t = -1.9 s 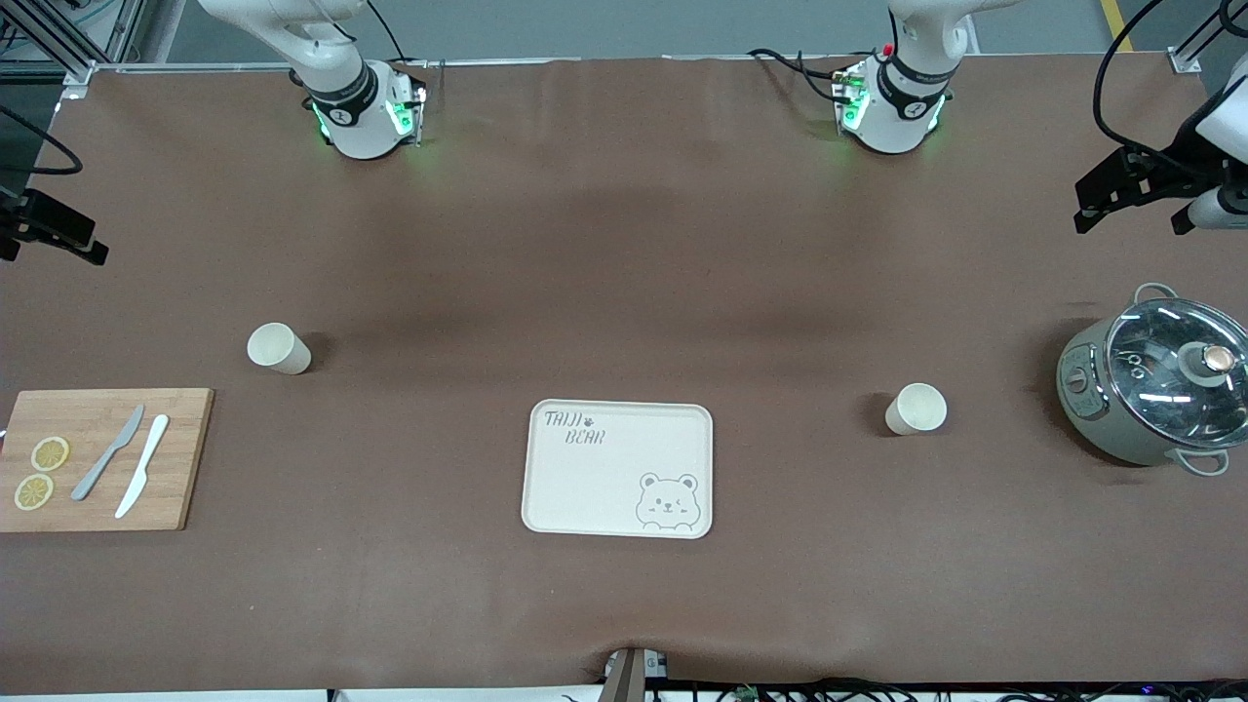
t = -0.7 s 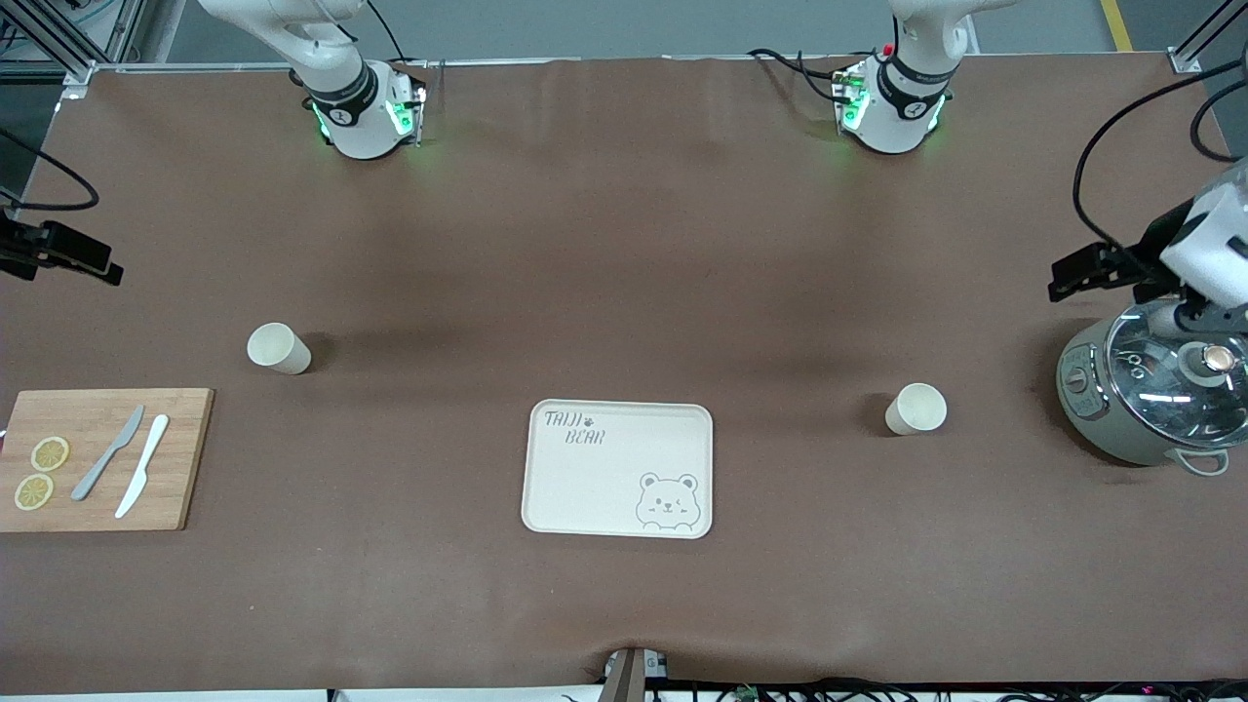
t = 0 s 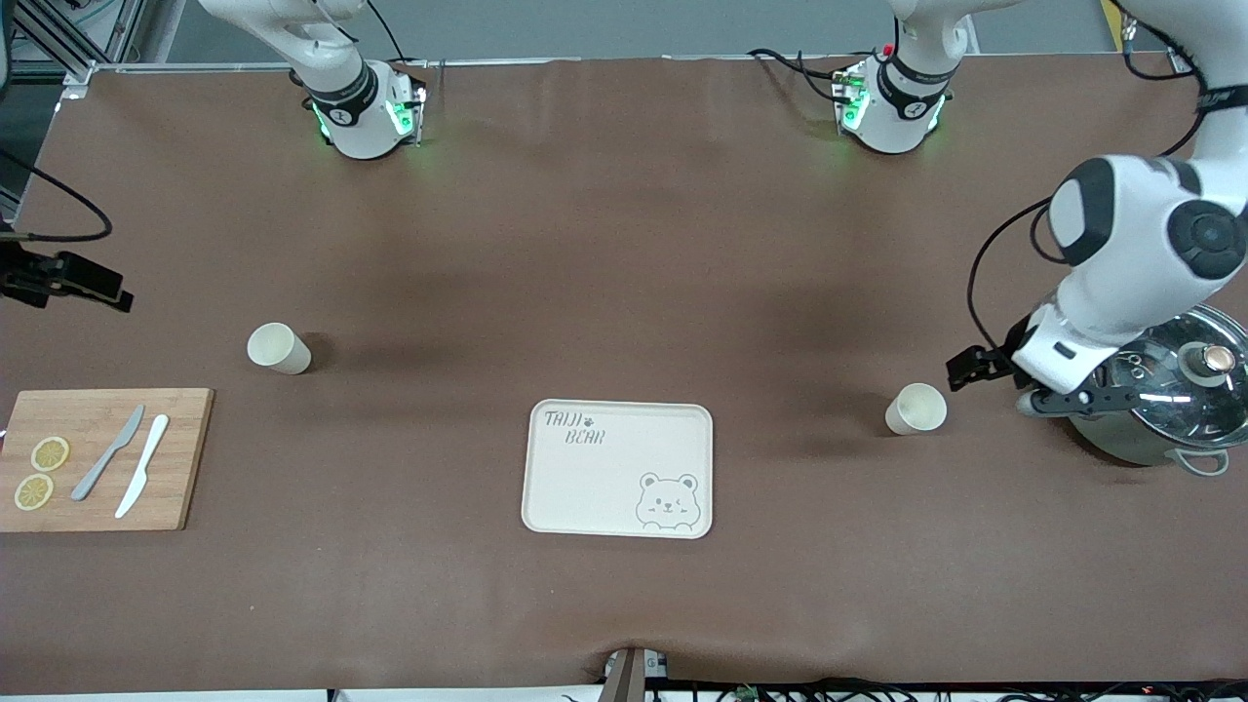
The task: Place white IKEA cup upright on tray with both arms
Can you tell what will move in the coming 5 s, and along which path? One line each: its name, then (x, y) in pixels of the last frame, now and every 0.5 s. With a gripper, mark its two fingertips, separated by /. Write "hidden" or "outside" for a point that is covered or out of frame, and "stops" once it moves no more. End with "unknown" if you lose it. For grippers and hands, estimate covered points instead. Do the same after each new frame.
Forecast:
white cup: (917, 409) (917, 409) (915, 409) (912, 408) (908, 404) (904, 416) (877, 422) (804, 429) (726, 432) (693, 431) (687, 434)
robot's left gripper: (953, 387)/(1013, 385) (912, 422)/(962, 419) (916, 419)/(959, 416) (921, 407)/(951, 404) (927, 403)/(928, 403) (926, 416)/(928, 416) (902, 423)/(903, 423) (826, 436)/(828, 435) (739, 427)/(740, 426) (710, 425)/(712, 424) (698, 434)/(711, 430)
robot's right gripper: (50, 301)/(128, 305) (74, 321)/(150, 324) (75, 336)/(150, 340) (138, 372)/(204, 375) (146, 363)/(207, 368) (169, 352)/(226, 357) (184, 350)/(238, 354) (216, 338)/(264, 341) (238, 344)/(255, 345) (248, 347)/(249, 347) (239, 348)/(241, 348)

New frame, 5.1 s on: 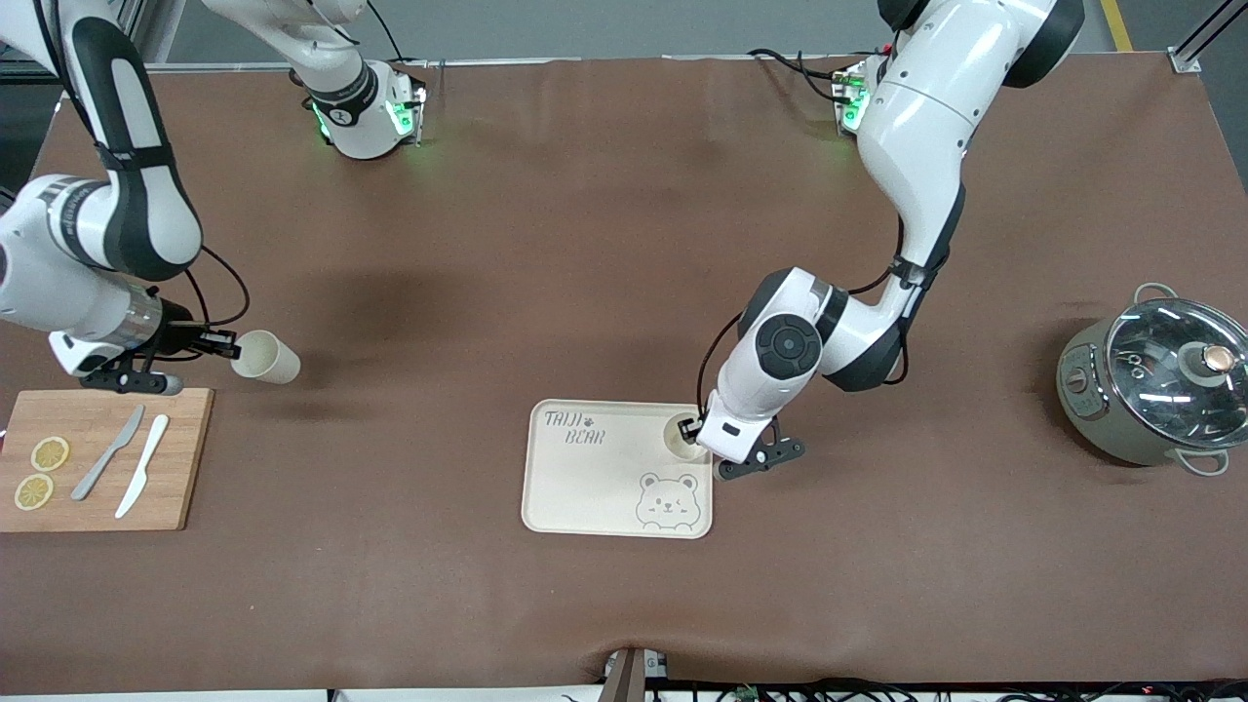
white cup: (265, 357) (291, 383) (365, 424) (489, 441) (539, 434) (562, 433) stops
robot's left gripper: (696, 438)/(716, 432) (726, 454)/(781, 435) (845, 436)/(907, 416) (969, 404)/(1038, 384) (1085, 349)/(1162, 332) (1153, 304)/(1242, 296) (1137, 280)/(1225, 271) (1122, 269)/(1208, 257) (1109, 267)/(1195, 257) (1110, 252)/(1198, 241) (1110, 235)/(1198, 224)
robot's right gripper: (235, 351)/(236, 351) (261, 377)/(263, 377) (338, 417)/(339, 417) (465, 428)/(466, 429) (551, 414)/(552, 415) (545, 419)/(546, 419) (521, 412)/(553, 431) (472, 417)/(520, 449) (314, 422)/(374, 445) (130, 400)/(202, 407) (72, 289)/(149, 276)

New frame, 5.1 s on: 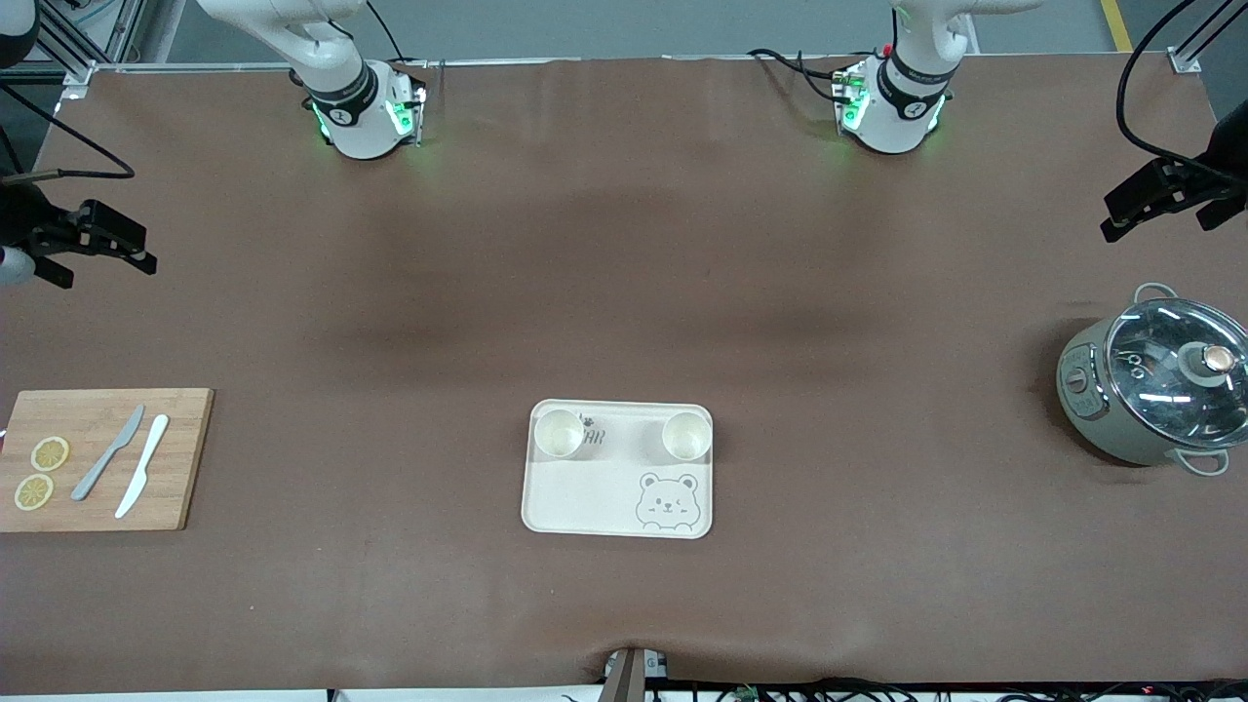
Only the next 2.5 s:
robot's left gripper: (1109, 235)/(1197, 224) (1104, 236)/(1192, 225) (1079, 235)/(1166, 229) (1066, 238)/(1153, 235) stops
robot's right gripper: (75, 282)/(152, 268) (37, 275)/(117, 264) (31, 268)/(111, 261) (47, 254)/(122, 257) stops

